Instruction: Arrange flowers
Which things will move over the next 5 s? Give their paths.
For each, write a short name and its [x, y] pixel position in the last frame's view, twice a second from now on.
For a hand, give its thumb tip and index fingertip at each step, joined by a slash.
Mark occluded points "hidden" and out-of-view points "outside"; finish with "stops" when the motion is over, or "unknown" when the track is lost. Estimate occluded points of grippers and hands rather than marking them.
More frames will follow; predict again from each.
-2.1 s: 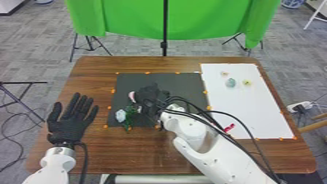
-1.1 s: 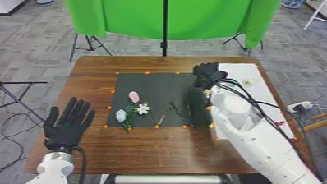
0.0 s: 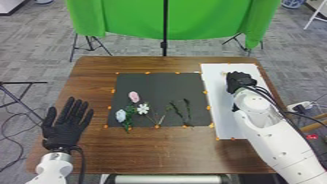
blue-green flower head: hidden hidden [165, 89] [164, 99] [161, 108] stops
left robot hand: [53, 108]/[72, 98] [53, 108]/[72, 98] [55, 106]/[74, 96] [60, 105]/[79, 96] [62, 106]/[81, 97] [62, 106]/[81, 97] [61, 108]/[81, 99] [62, 110]/[82, 100] [65, 109]/[84, 101] stops
right robot hand: [229, 90]/[228, 80] [211, 85]/[208, 75] [172, 92]/[168, 83] [161, 104]/[155, 96] [159, 111]/[155, 101] [167, 102]/[161, 89] [225, 79]/[229, 64] [245, 84]/[251, 71] [243, 86]/[246, 77] [232, 86]/[230, 77] [185, 95]/[180, 85]

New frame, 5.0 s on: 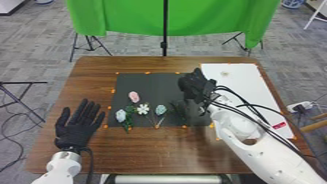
peach flower head: [224, 74] [224, 74] [224, 74] [224, 74] hidden hidden hidden hidden hidden hidden [193, 106]
right robot hand: [185, 95]/[180, 84] [183, 102]/[179, 93] [182, 106]/[178, 96] [187, 101]/[184, 89] [208, 79]/[207, 65] [216, 78]/[217, 67] [222, 78]/[223, 69] [217, 80]/[216, 71] [205, 87]/[203, 78] [193, 105]/[193, 97] [193, 111]/[193, 100]

